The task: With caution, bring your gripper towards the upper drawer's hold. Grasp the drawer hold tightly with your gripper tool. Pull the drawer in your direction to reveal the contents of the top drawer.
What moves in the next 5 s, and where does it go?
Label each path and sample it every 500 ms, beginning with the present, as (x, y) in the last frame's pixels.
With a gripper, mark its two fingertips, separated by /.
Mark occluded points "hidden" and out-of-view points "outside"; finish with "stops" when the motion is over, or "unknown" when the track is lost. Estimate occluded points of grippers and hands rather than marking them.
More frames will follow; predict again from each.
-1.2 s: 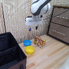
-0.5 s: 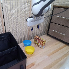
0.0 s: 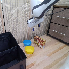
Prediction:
gripper: (39, 27)/(34, 30) (40, 25)/(35, 29) (39, 22)/(35, 26) (41, 19)/(37, 25) (45, 19)/(42, 24) (51, 19)/(48, 25) (56, 19)/(53, 25) (60, 16)/(58, 23) (65, 17)/(62, 23) (67, 17)/(64, 23) (67, 17)/(64, 21)

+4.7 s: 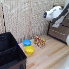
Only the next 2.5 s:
brown fabric drawer with silver handle: (63, 17) (63, 17) (62, 18) (60, 20) (58, 22) (58, 22)
gripper: (67, 17)/(64, 23) (67, 16)/(65, 20) (65, 17)/(64, 18) (58, 20)/(58, 20) (52, 22)/(52, 23) (53, 20)/(51, 24)

